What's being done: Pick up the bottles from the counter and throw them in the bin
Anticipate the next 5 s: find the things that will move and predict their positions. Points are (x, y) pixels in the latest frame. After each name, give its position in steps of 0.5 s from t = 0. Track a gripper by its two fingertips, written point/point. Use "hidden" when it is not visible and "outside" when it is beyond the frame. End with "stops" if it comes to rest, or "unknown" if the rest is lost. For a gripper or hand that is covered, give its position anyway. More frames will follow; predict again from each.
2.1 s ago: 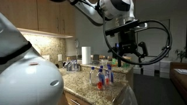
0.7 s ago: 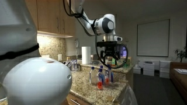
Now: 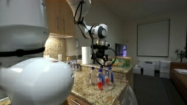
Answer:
clear blue-capped bottle with red flower label: (101, 80) (101, 80) (101, 80) (100, 79) (99, 79) (100, 80) (100, 79) (107, 77) (120, 87) (135, 97) (132, 99)
gripper: (104, 66)/(95, 64) (107, 69)/(97, 68) (104, 73)/(95, 72) (101, 74)/(96, 73) (103, 73)/(96, 73) (104, 72)/(96, 72) (101, 72)/(98, 72) (107, 70)/(104, 70) (126, 72)/(121, 72) (138, 87)/(133, 86) (135, 90)/(131, 88)

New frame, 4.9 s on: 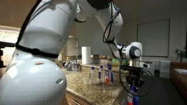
clear blue-capped bottle with red flower label: (133, 100) (128, 97) (126, 100) (127, 103) hidden hidden hidden hidden hidden hidden hidden
clear blue-capped bottle with red flower label: (110, 77) (110, 77) (110, 77) (110, 77) (110, 77) (110, 77) (110, 77) (110, 77) (110, 77) (110, 77) (127, 77)
gripper: (136, 92)/(132, 90) (131, 87)/(128, 85) (129, 93)/(126, 91) (133, 92)/(127, 89) (127, 73)/(119, 69) (111, 61)/(104, 59) (113, 66)/(104, 65) (113, 70)/(105, 68) (113, 70)/(108, 70) (112, 70)/(109, 70) (129, 69)/(125, 69)

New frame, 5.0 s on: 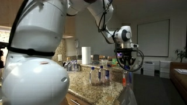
clear blue-capped bottle with red flower label: (127, 77) (136, 91) (127, 98) (125, 101) (130, 100) (130, 98) (127, 100) (127, 103) hidden hidden hidden
gripper: (129, 69)/(125, 69) (141, 82)/(137, 80) (130, 92)/(127, 90) (128, 97)/(124, 95) (135, 93)/(132, 91) (135, 91)/(132, 88) (132, 92)/(130, 89) (131, 104)/(129, 100) (136, 99)/(131, 93) (127, 70)/(119, 66) (104, 57)/(97, 55)

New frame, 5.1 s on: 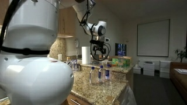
gripper: (102, 57)/(95, 55) (105, 62)/(97, 61) (106, 65)/(98, 65) (105, 68)/(98, 67) (103, 68)/(100, 68) (104, 67)/(104, 67) (114, 60)/(114, 60) (110, 61)/(107, 61) (103, 63)/(96, 63) (104, 66)/(96, 66) (102, 68)/(97, 68)

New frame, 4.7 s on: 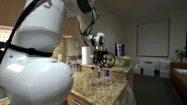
gripper: (103, 67)/(96, 67) (101, 68)/(98, 68) (100, 68)/(100, 68) (102, 68)/(97, 68) (102, 68)/(97, 68) (101, 68)/(99, 68) (105, 66)/(105, 66) (107, 65)/(104, 64) (101, 59)/(94, 58) (100, 64)/(92, 63) (101, 66)/(93, 66)

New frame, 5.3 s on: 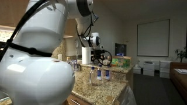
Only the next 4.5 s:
clear blue-capped bottle with blue label: (100, 73) (100, 73) (100, 73) (100, 73) (100, 73) (100, 73) (100, 73) (100, 73) (101, 72) (108, 71)
gripper: (102, 64)/(95, 64) (103, 65)/(96, 66) (102, 66)/(98, 67) (101, 67)/(100, 67) (101, 66)/(99, 67) (103, 66)/(98, 67) (104, 66)/(97, 67) (102, 67)/(99, 67) (102, 66)/(99, 66) (109, 64)/(106, 64)

